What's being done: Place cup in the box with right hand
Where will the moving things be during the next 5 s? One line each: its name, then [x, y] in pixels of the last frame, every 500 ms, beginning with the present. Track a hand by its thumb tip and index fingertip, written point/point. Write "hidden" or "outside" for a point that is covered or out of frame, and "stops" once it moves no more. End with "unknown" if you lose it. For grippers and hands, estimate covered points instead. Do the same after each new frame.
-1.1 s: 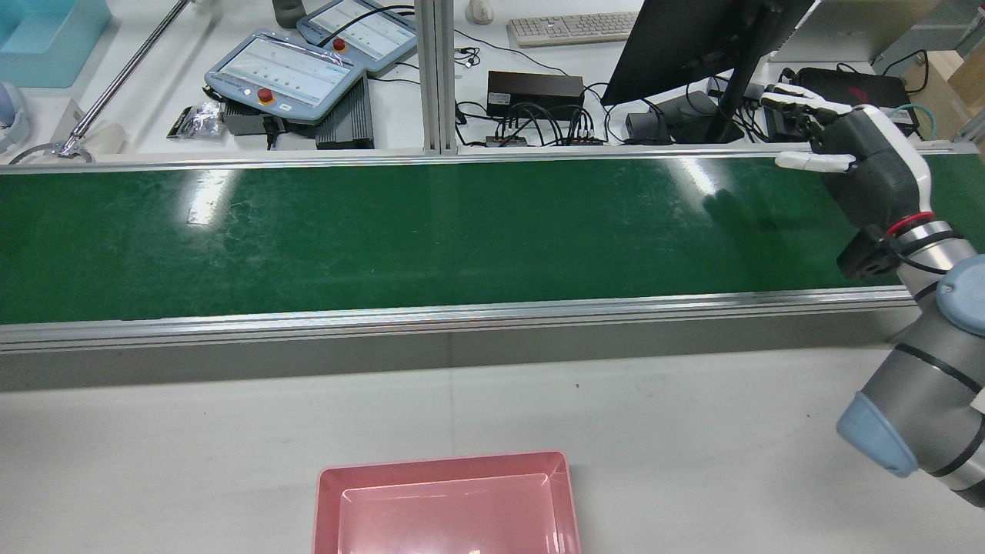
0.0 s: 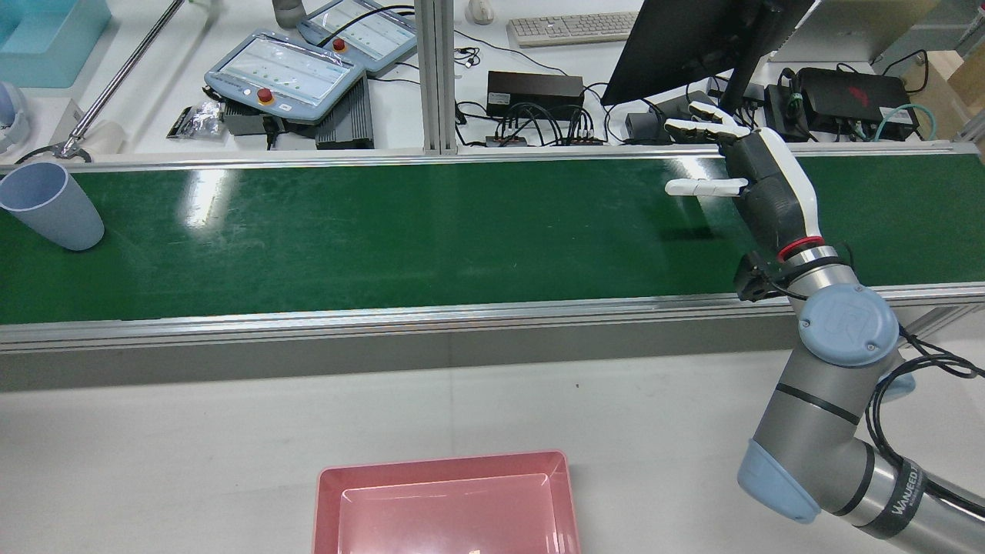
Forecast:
light blue plastic cup: [52, 206] [129, 204] [205, 201] [282, 199] [355, 196] [428, 194] [498, 192] [568, 190] [637, 188] [688, 186] [700, 175]
right five-fingered robot hand: [668, 188]/[666, 125] [663, 191]/[664, 130] [658, 195]/[661, 135] [653, 198]/[659, 140] [654, 203]/[658, 142] [655, 207]/[657, 144] [652, 200]/[657, 142] [649, 194]/[656, 141] [648, 203]/[653, 146] [649, 204]/[654, 148] [662, 200]/[663, 142]

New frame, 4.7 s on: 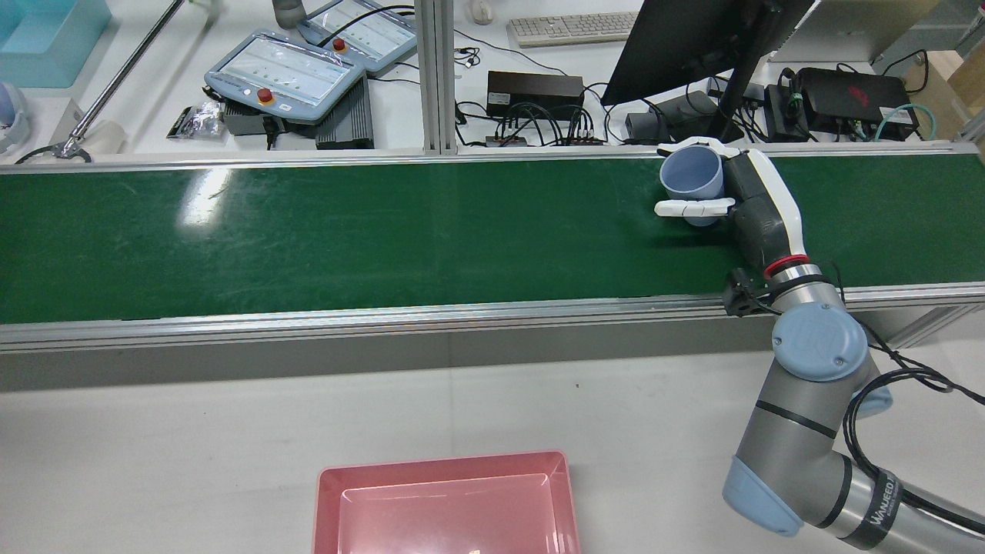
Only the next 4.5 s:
light blue plastic cup: [694, 185] [703, 170] [621, 313] [520, 438] [422, 552] [416, 551] [411, 548] [408, 550] stops
right five-fingered robot hand: [656, 208]/[659, 149] [665, 196]/[665, 137] [602, 203]/[599, 155] [537, 331]/[522, 245] [477, 467]/[447, 341] [514, 431]/[482, 310] [567, 386]/[531, 272] [699, 296]/[662, 202] [831, 206]/[792, 132] [917, 148]/[877, 86]

